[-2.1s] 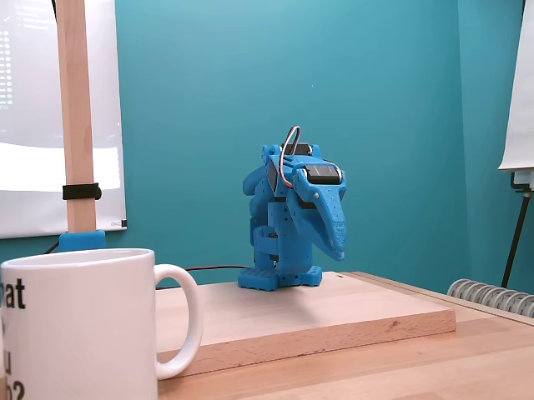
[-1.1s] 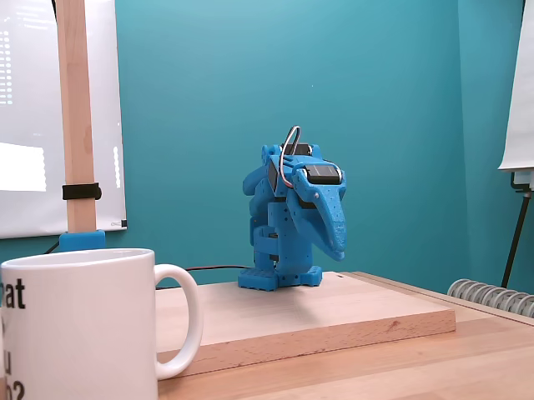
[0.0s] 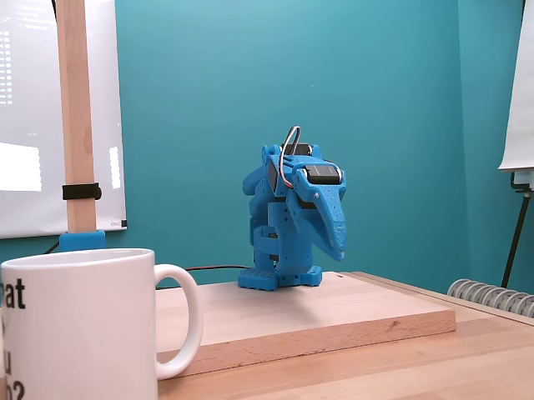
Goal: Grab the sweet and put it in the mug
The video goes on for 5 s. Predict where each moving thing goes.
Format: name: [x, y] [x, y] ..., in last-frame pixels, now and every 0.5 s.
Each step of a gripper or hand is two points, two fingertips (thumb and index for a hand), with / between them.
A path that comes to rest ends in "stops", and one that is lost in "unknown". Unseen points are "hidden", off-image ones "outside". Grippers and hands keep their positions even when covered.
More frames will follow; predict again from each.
gripper: [339, 264]/[339, 262] [339, 264]/[339, 262] [339, 264]/[339, 262] [339, 264]/[339, 262] [339, 264]/[339, 262] [339, 264]/[339, 262] [339, 264]/[339, 262] [339, 255]/[340, 254] [341, 195]/[341, 193] [337, 115]/[337, 114] [336, 110]/[336, 108]

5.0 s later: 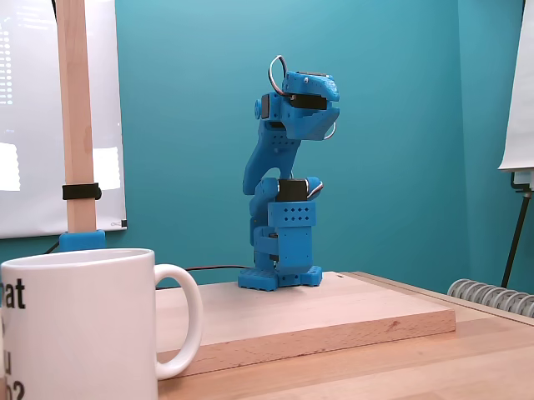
gripper: [336, 110]/[336, 108] [336, 110]/[336, 108] [333, 140]/[333, 138] [306, 131]/[306, 130] [269, 146]/[269, 144] [258, 148]/[258, 147] [258, 148]/[258, 147] [260, 183]/[260, 181] stops

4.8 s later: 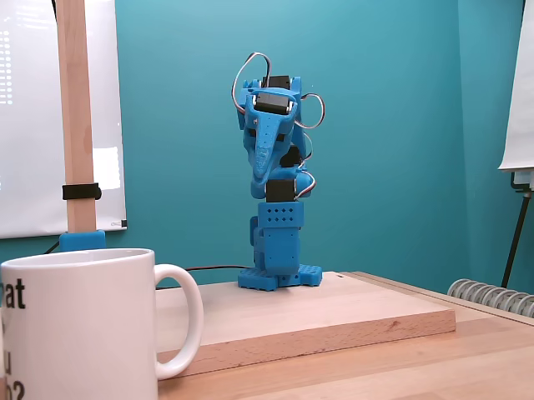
white and yellow wrapped sweet: hidden hidden hidden [363, 356] [370, 372] [372, 378] stops
human hand: outside outside outside [373, 364]/[361, 338] [485, 173]/[464, 145] outside outside outside outside outside outside
gripper: [260, 183]/[260, 181] [260, 183]/[260, 182] [260, 183]/[260, 182] [260, 183]/[260, 182] [260, 183]/[260, 182] [260, 184]/[260, 182] [261, 209]/[261, 207] [257, 190]/[258, 189] stops

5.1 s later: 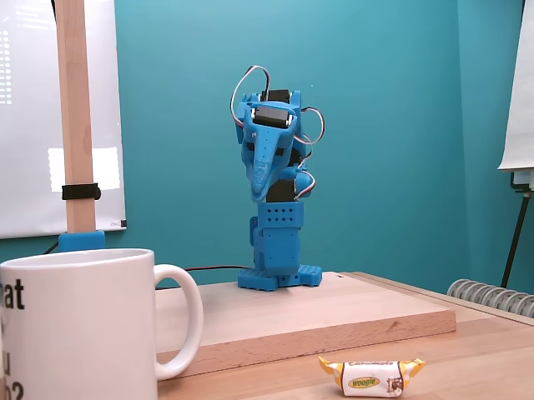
gripper: [258, 198]/[258, 197] [258, 198]/[258, 197] [258, 208]/[258, 206] [250, 204]/[255, 161] [240, 205]/[243, 149] [241, 206]/[243, 151] [240, 208]/[241, 197] [240, 207]/[241, 200] [229, 202]/[230, 195] [255, 240]/[257, 235] [302, 239]/[306, 234]

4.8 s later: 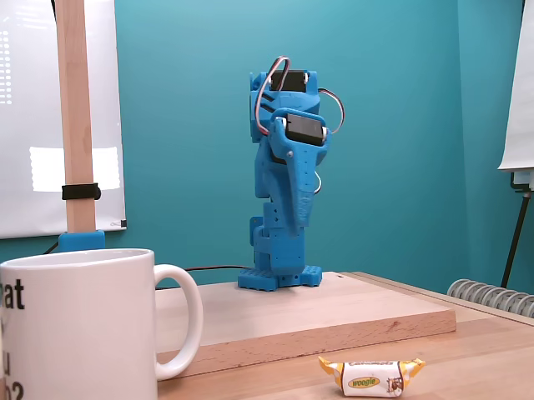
gripper: [297, 240]/[301, 234] [304, 260]/[308, 255] [311, 264]/[316, 259] [276, 309]/[280, 306] [312, 320]/[318, 320] [328, 320]/[335, 319] [327, 343]/[340, 345] [328, 343]/[350, 346] [328, 348]/[351, 352] [322, 354]/[343, 363] [325, 361]/[346, 374]

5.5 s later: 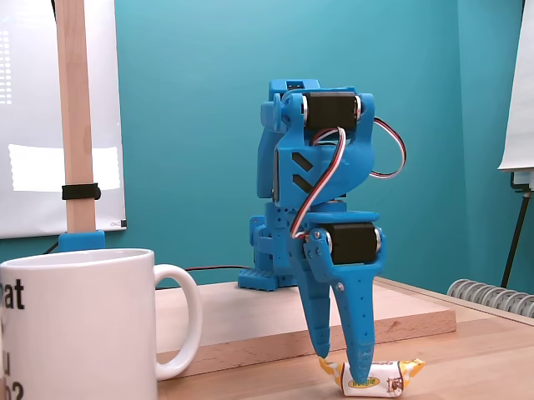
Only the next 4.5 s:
gripper: [327, 368]/[350, 384] [328, 369]/[351, 386] [328, 367]/[333, 371] [328, 370]/[347, 383] [327, 374]/[347, 391] [328, 379]/[348, 398] [327, 378]/[347, 397] [362, 376]/[388, 394] [364, 374]/[390, 392] [334, 376]/[356, 395]

